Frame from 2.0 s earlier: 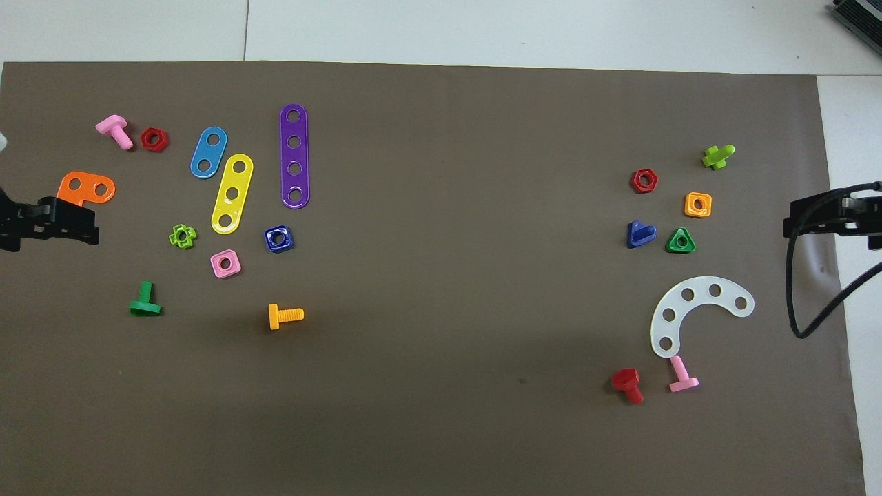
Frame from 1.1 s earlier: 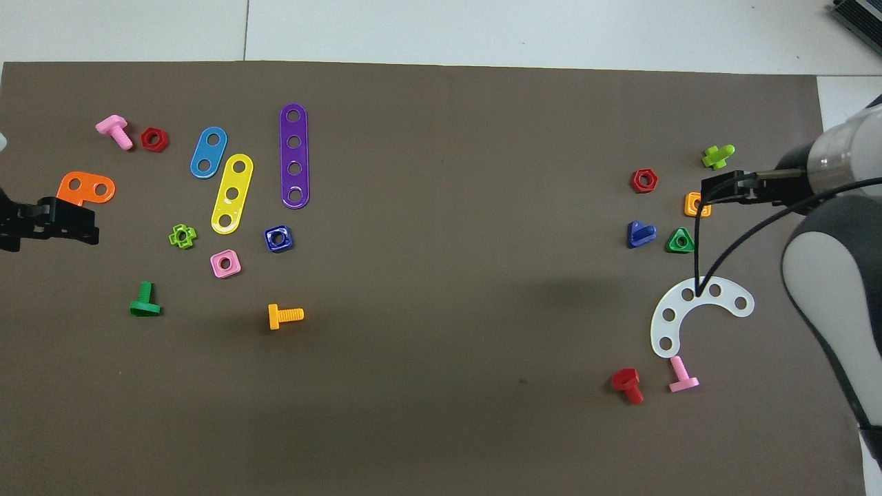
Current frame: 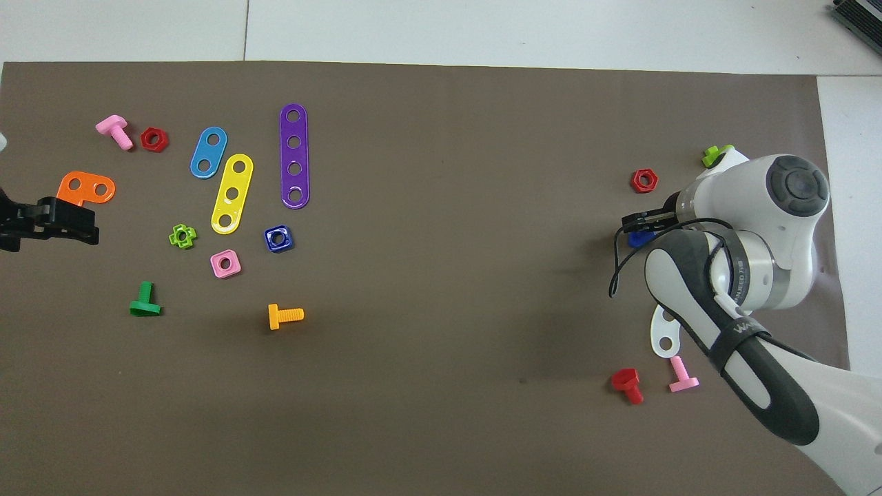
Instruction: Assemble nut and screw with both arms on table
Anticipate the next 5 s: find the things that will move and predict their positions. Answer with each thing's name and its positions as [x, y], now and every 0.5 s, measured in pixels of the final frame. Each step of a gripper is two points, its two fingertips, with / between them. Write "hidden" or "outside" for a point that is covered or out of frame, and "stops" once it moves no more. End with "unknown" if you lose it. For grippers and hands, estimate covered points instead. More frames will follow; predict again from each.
blue triangular-head screw: [641, 234] [641, 234] [641, 234] [637, 230] [595, 200] [509, 206] hidden hidden hidden [438, 240] [438, 240]
robot's right gripper: [667, 223]/[628, 227] [656, 228]/[629, 232] [648, 227]/[633, 229] [645, 227]/[636, 228] [611, 189]/[601, 189] [498, 195]/[487, 195] [443, 209]/[433, 210] [443, 229]/[431, 230] [494, 205]/[443, 200] [621, 175]/[563, 160] [766, 203]/[698, 186]

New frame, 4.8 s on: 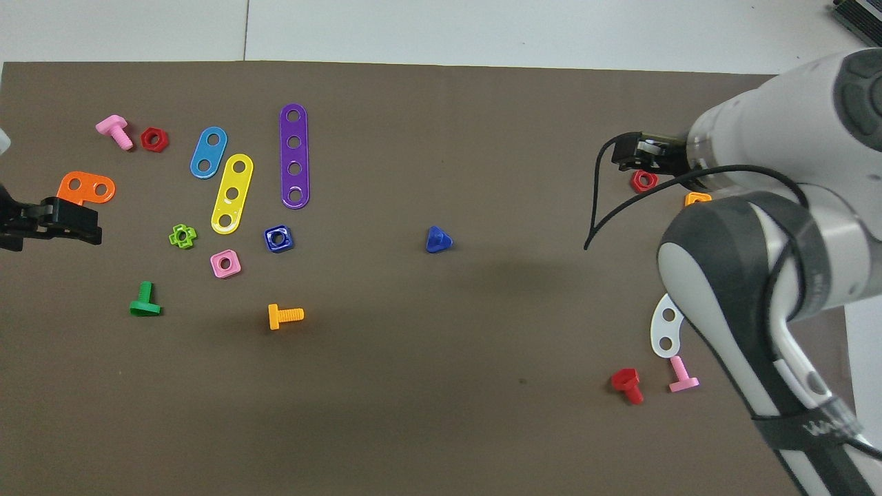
blue square nut: [278, 238] [278, 238] [278, 238] [278, 238] [278, 238] [278, 238] [278, 238] [278, 238] [278, 238] [278, 237] [329, 223]
robot's left gripper: [93, 234]/[18, 241] [113, 225]/[38, 229] [212, 215]/[150, 225] [241, 208]/[189, 220] [260, 200]/[218, 214] [286, 205]/[246, 221] [290, 222]/[252, 233] [289, 227]/[255, 236] [286, 229]/[263, 236] [287, 225]/[264, 232] [333, 202]/[309, 208]
robot's right gripper: [711, 187]/[648, 170] [843, 231]/[766, 216] [855, 238]/[777, 223] [853, 239]/[775, 225] [850, 241]/[773, 227] stops

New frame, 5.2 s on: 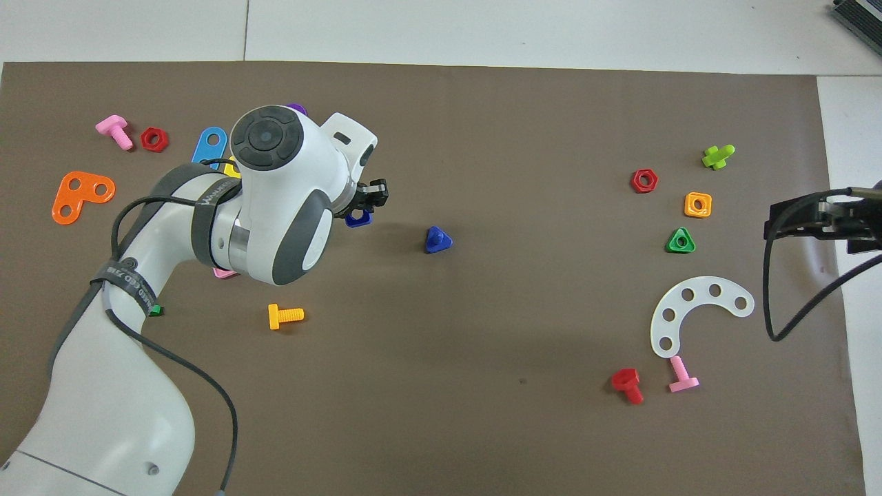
blue square nut: [358, 215] [391, 218] hidden hidden hidden hidden hidden hidden hidden hidden hidden
robot's left gripper: [361, 204]/[336, 209] [411, 209]/[386, 214] [435, 222]/[410, 226] [448, 233]/[423, 236] [451, 238]/[427, 241] [451, 235]/[426, 238] [452, 227]/[427, 230] [450, 228]/[425, 231] [447, 229]/[423, 232] [448, 227]/[422, 230] [454, 226]/[414, 230]

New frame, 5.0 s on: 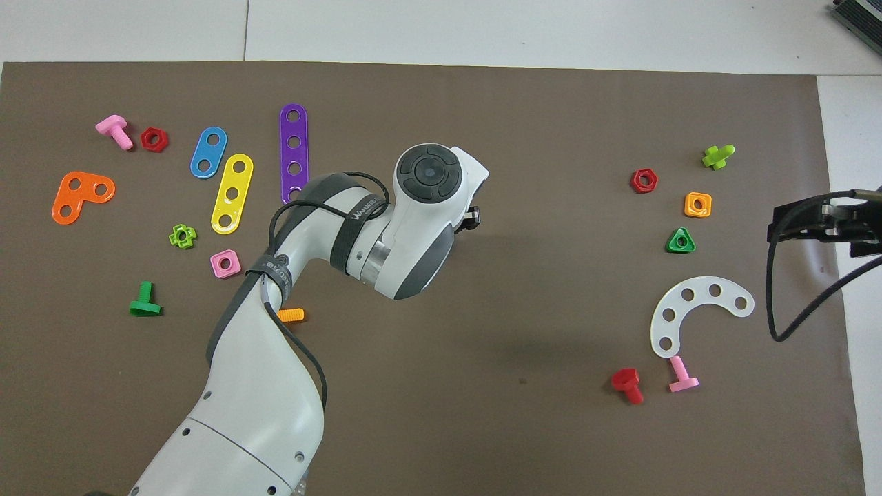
robot's left gripper: [454, 225]/[414, 230] [384, 179]/[337, 189] [192, 174]/[128, 181] [91, 219]/[17, 220] [93, 235]/[14, 237] [88, 225]/[9, 227] [86, 227]/[7, 224] [89, 220]/[11, 217] [74, 221]/outside [67, 221]/outside [56, 214]/outside
robot's right gripper: [850, 250]/[773, 236] [850, 250]/[773, 236] [851, 250]/[774, 236] [847, 250]/[770, 236] [846, 250]/[769, 236] [846, 250]/[769, 236] [848, 249]/[773, 233] [849, 233]/[774, 217] stops

